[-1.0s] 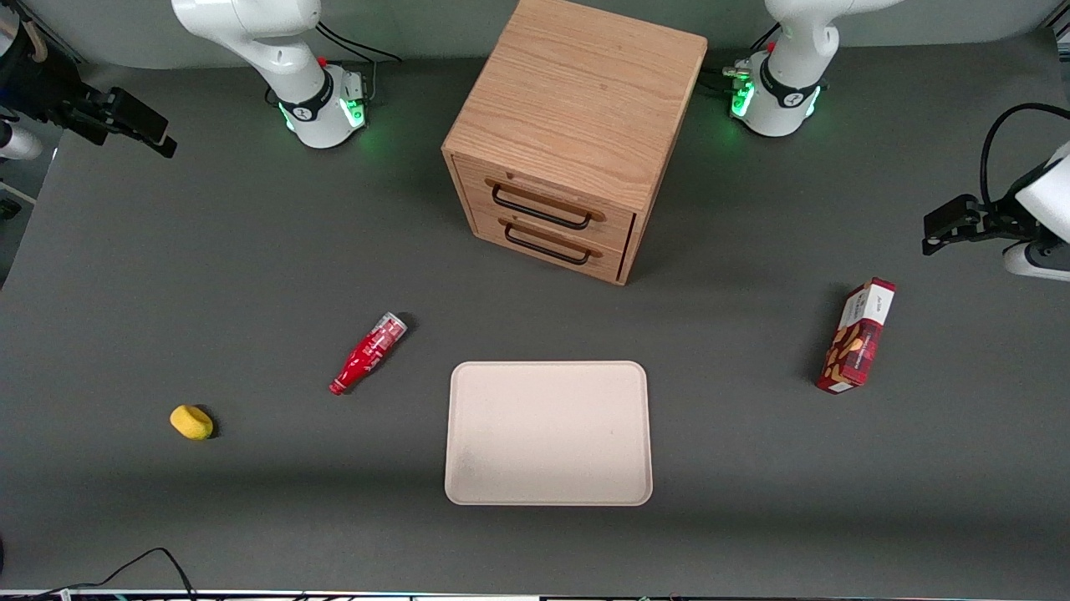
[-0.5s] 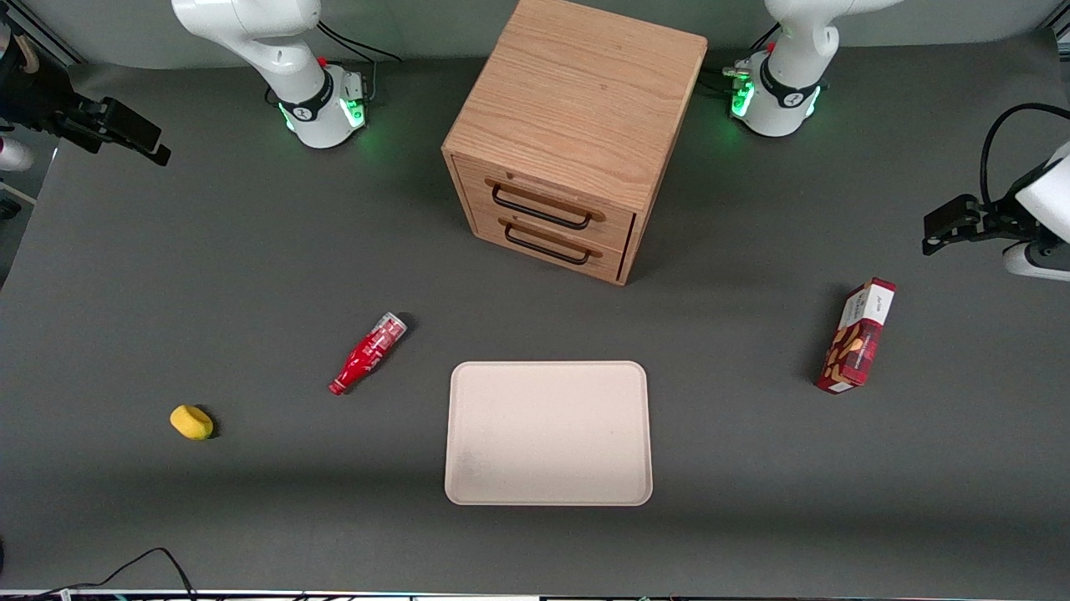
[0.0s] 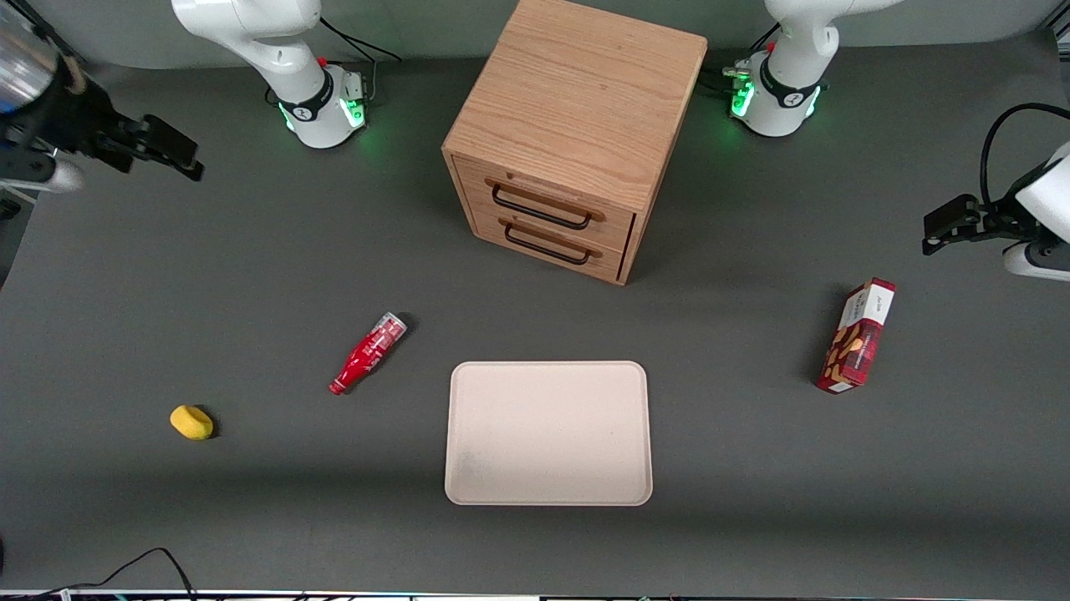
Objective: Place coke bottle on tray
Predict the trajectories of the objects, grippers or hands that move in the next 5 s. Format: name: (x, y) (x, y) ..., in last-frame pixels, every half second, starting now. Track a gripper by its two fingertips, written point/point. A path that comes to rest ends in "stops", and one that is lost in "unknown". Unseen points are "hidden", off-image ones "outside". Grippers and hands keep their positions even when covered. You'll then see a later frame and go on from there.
red coke bottle: (369, 352) (369, 352) (369, 352) (369, 352) (369, 352) (361, 359) (314, 355) (367, 352) (421, 365) (437, 392) (453, 418)
gripper: (139, 171)/(203, 178) (286, 270)/(334, 299) (341, 325)/(375, 356) (357, 329)/(387, 359) (364, 338)/(384, 358) (363, 347)/(382, 363) (303, 344)/(331, 356) (336, 326)/(370, 329) (444, 378)/(472, 379) (453, 411)/(478, 411) (446, 426)/(471, 427)

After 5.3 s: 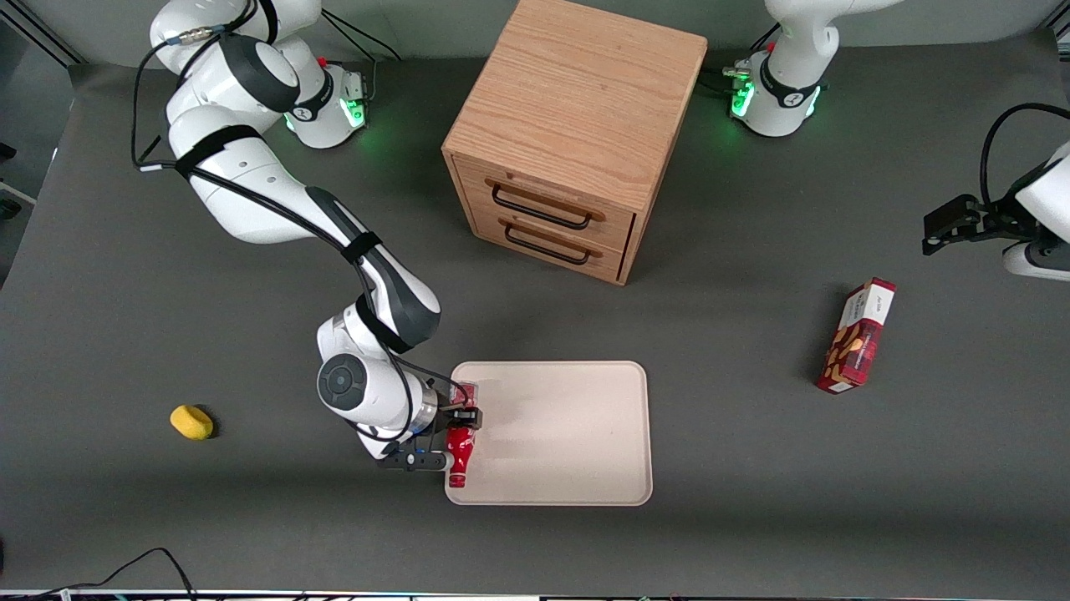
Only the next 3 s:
gripper: (453, 425)/(477, 425) (454, 424)/(478, 424) (438, 426)/(481, 425) (437, 426)/(480, 425) (436, 427)/(479, 427) (418, 431)/(464, 430) (242, 332)/(307, 340)

